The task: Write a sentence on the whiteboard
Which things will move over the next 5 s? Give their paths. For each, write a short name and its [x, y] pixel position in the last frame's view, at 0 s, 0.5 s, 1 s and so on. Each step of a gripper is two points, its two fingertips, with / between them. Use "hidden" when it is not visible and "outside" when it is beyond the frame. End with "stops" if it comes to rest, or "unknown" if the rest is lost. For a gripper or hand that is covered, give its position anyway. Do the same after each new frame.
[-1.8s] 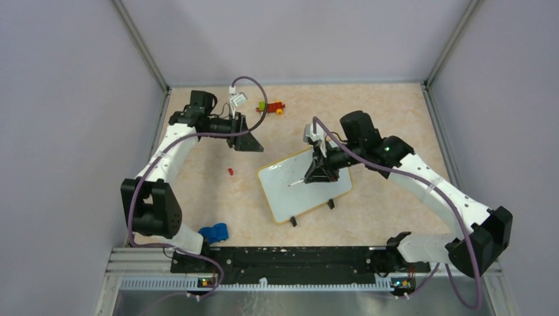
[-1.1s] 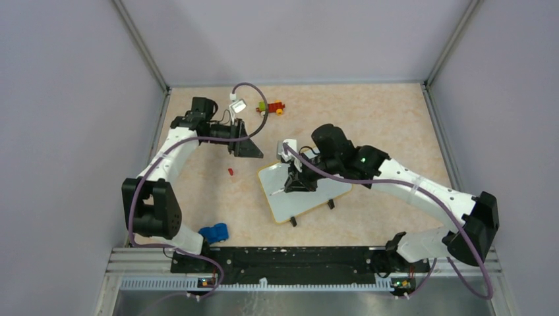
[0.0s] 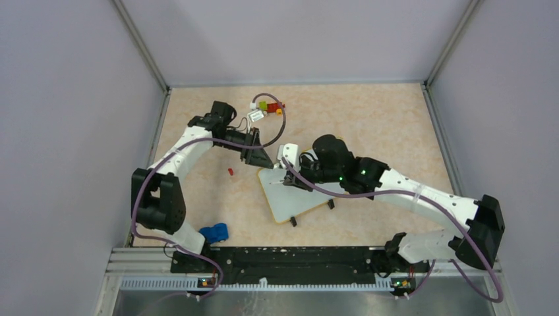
white marker with red tip: [283, 182] [284, 178] [283, 179] [282, 177] [288, 176] [296, 175] [312, 171] [316, 185] [306, 186] [296, 195] [300, 193]
robot's left gripper: [273, 164]/[274, 166] [276, 167]/[276, 168] [276, 167]/[276, 168] [276, 167]/[276, 167] [276, 167]/[276, 167] [274, 177]/[278, 178] [272, 171]/[279, 172] [284, 169]/[287, 171] [290, 173]/[290, 173] stops
robot's right gripper: [284, 181]/[284, 179] [284, 176]/[285, 174] [283, 177]/[283, 176] [281, 175]/[282, 174] [285, 179]/[285, 178] [297, 173]/[297, 172] [315, 160]/[316, 158] [318, 186]/[318, 184] [307, 187]/[307, 185] [296, 195]/[297, 193] [297, 184]/[297, 182]

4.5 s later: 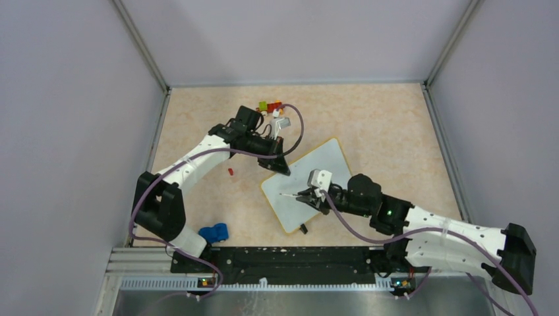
white marker with red tip: [295, 196] [300, 193] [305, 191] [306, 188] [298, 183] [293, 183] [292, 179] [291, 177] [291, 178] [288, 180] [285, 181]
robot's right gripper: [297, 195]/[297, 193] [295, 183]/[295, 182] [315, 179]/[315, 177] [310, 192]/[310, 190] [295, 178]/[296, 177] [292, 184]/[293, 182] [289, 177]/[290, 176] [290, 178]/[291, 176] [290, 177]/[291, 176] [289, 178]/[289, 176] [283, 180]/[283, 178]

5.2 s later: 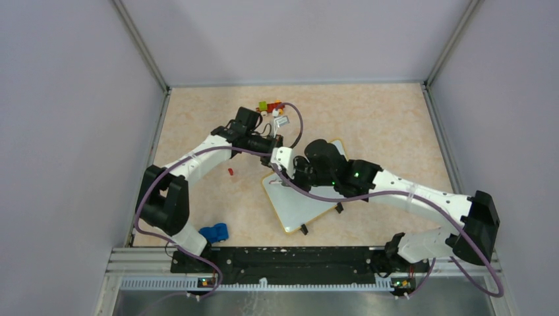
white marker with red tip: [284, 182] [286, 191] [291, 192] [293, 189] [292, 183] [301, 188] [302, 184] [299, 184] [296, 183] stops
robot's right gripper: [282, 182]/[283, 180] [285, 191]/[285, 189] [292, 190]/[293, 189] [295, 189]/[295, 188] [292, 180]/[292, 178] [303, 185]/[303, 183] [305, 183]/[305, 181] [300, 182]/[300, 181] [295, 180]/[296, 179] stops

